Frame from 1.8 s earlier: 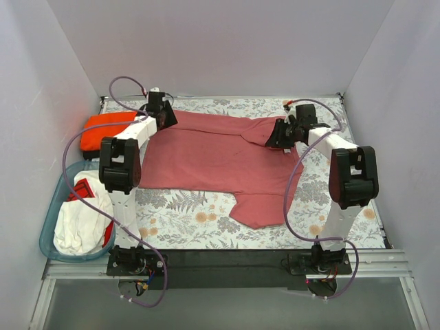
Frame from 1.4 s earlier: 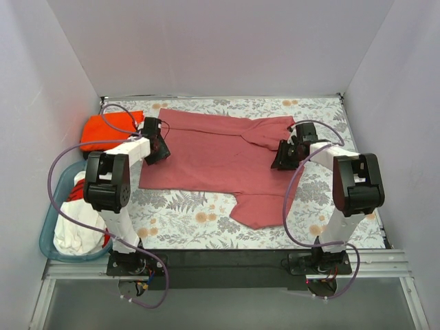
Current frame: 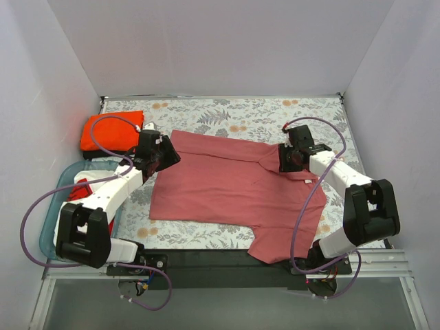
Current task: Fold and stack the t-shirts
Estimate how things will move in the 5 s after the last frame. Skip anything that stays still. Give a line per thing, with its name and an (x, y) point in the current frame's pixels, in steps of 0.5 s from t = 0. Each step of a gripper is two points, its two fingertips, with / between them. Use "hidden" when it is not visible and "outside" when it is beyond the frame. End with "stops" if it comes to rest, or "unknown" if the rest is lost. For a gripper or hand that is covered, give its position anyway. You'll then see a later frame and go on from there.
robot's left gripper: (168, 162)/(179, 157) (178, 138)/(188, 134) (179, 140)/(189, 137) (178, 142)/(189, 138) (181, 150)/(193, 146) (190, 162)/(203, 159) (233, 163)/(244, 162) (256, 171)/(264, 172) (268, 165)/(275, 170) stops
robot's right gripper: (280, 170)/(287, 169) (312, 143)/(321, 149) (309, 143)/(314, 150) (309, 148)/(315, 153) (311, 166)/(318, 172) (310, 170)/(310, 170) (301, 148)/(301, 148) (293, 136)/(293, 136) stops

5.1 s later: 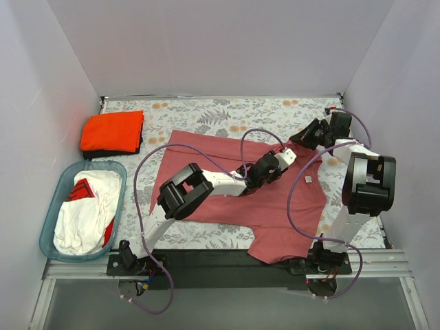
robot's left gripper: (269, 162)/(275, 170) (271, 164)/(273, 165) (270, 163)/(271, 165) (258, 164)/(266, 170) (257, 166)/(263, 164) (259, 174)/(264, 171) (262, 169)/(268, 166) (264, 162)/(270, 159) (267, 164)/(273, 161) (270, 165)/(274, 163) (272, 166)/(273, 165)
robot's right gripper: (291, 138)/(291, 138) (290, 141)/(290, 141) (299, 145)/(299, 145) (297, 173)/(297, 173) (298, 164)/(298, 164) (296, 164)/(296, 164) (297, 155)/(297, 155) (296, 152)/(296, 152) stops

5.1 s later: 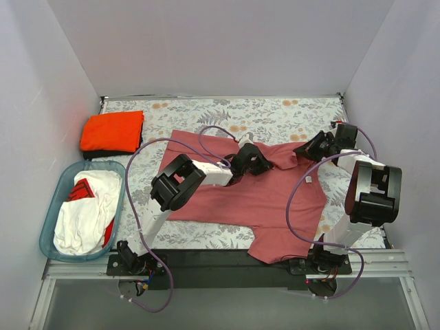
robot's left gripper: (272, 166)/(273, 165) (268, 170)/(269, 170) (269, 170)/(270, 169) (258, 181)/(268, 176) (219, 143)/(231, 138) (190, 141)/(201, 136) (189, 140)/(200, 135) (189, 140)/(199, 135) (187, 140)/(197, 135) (188, 142)/(201, 135) (245, 165)/(259, 164)
robot's right gripper: (295, 150)/(295, 150) (302, 152)/(302, 152) (303, 173)/(303, 173) (305, 168)/(311, 173) (316, 150)/(319, 155) (316, 143)/(319, 147) (314, 145)/(316, 148) (316, 147)/(316, 147) (322, 146)/(322, 146) (321, 152)/(321, 152) (320, 153)/(320, 153)

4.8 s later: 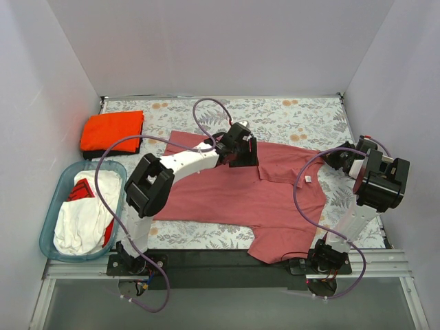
robot's left gripper: (243, 164)/(257, 163) (254, 174)/(264, 171) (265, 176)/(266, 176) (265, 180)/(267, 180) (251, 170)/(257, 169) (260, 169)/(272, 171) (224, 161)/(241, 162) (180, 171)/(197, 170) (176, 166)/(192, 165) stops
robot's right gripper: (320, 153)/(320, 153) (320, 153)/(320, 153) (320, 154)/(320, 154) (320, 153)/(320, 153) (320, 152)/(320, 152) (320, 152)/(320, 152) (332, 145)/(336, 150) (304, 180)/(308, 184) (299, 183)/(303, 185) (297, 186)/(301, 189) (298, 184)/(298, 184)

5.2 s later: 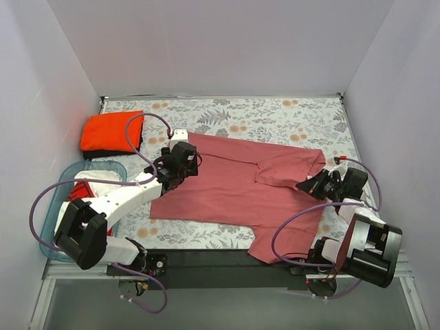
robot's right gripper: (297, 184)/(297, 184) (295, 190)/(295, 190) (295, 190)/(295, 190) (294, 197)/(294, 197) (295, 178)/(300, 180) (259, 178)/(264, 178) (252, 179)/(257, 178) (256, 178)/(256, 178) (255, 178)/(255, 178) (250, 171)/(250, 171) (278, 172)/(284, 172)

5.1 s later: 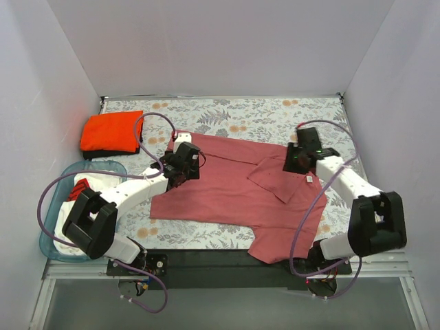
robot's left gripper: (176, 171)/(192, 170) (174, 139)/(188, 135) (170, 146)/(184, 142) (171, 146)/(184, 142) (170, 146)/(183, 141) (172, 139)/(185, 133) (169, 140)/(185, 133) (154, 183)/(171, 175) (152, 186)/(168, 178) (151, 186)/(167, 177) (152, 193)/(168, 185)
robot's right gripper: (283, 169)/(290, 170) (311, 157)/(315, 161) (317, 154)/(320, 157) (317, 155)/(319, 156) (319, 148)/(319, 148) (320, 142)/(321, 143) (313, 156)/(316, 158) (293, 186)/(296, 189) (295, 189)/(295, 189) (299, 191)/(300, 191) (306, 187)/(310, 190)

